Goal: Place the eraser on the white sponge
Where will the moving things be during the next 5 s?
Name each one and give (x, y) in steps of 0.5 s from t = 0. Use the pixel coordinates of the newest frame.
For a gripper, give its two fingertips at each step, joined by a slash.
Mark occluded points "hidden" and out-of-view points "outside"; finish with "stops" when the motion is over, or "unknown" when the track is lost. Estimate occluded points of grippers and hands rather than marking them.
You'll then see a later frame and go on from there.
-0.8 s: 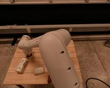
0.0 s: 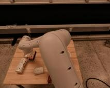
black eraser with printed label: (32, 56) (32, 56) (32, 56) (32, 56) (32, 56) (32, 57) (32, 57) (32, 57) (33, 57) (35, 58) (36, 59)
white plastic bottle: (22, 65) (22, 65) (22, 65) (22, 65) (21, 65) (20, 63) (19, 60) stops
robot's right gripper: (23, 56)/(34, 51) (24, 55)/(37, 51) (25, 56)/(37, 51) (26, 57)/(37, 52) (25, 58)/(37, 53) (28, 57)/(34, 55) (30, 56)/(31, 55) (30, 54)/(31, 53) (31, 55)/(31, 54) (31, 56)/(35, 54) (34, 57)/(35, 56)

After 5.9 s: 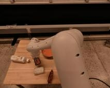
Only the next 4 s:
black eraser with printed label: (37, 61) (37, 63) (38, 65) (38, 68) (38, 67) (38, 67) (39, 66) stops
robot's right gripper: (34, 58)/(39, 57) (36, 59)/(37, 59) (35, 62)/(37, 62) (36, 64)/(39, 63) (32, 65)/(42, 61) (31, 65)/(42, 61) (32, 64)/(40, 62) (30, 64)/(42, 60) (30, 64)/(42, 60)

